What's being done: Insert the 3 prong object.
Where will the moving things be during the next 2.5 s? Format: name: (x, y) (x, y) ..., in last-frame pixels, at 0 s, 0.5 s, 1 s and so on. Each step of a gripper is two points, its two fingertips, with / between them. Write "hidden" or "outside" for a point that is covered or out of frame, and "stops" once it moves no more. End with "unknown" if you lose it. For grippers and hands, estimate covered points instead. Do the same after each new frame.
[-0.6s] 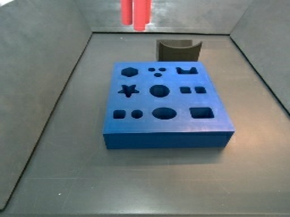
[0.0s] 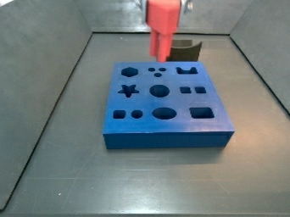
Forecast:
red three-prong peg: (162, 26) (165, 45) (160, 48) (158, 51) (161, 60) (160, 66)
gripper: (171, 23)/(151, 21) (173, 43)/(156, 40) (168, 46)/(152, 44) (164, 45)/(148, 44) (170, 57)/(154, 55) (166, 66)/(151, 64)

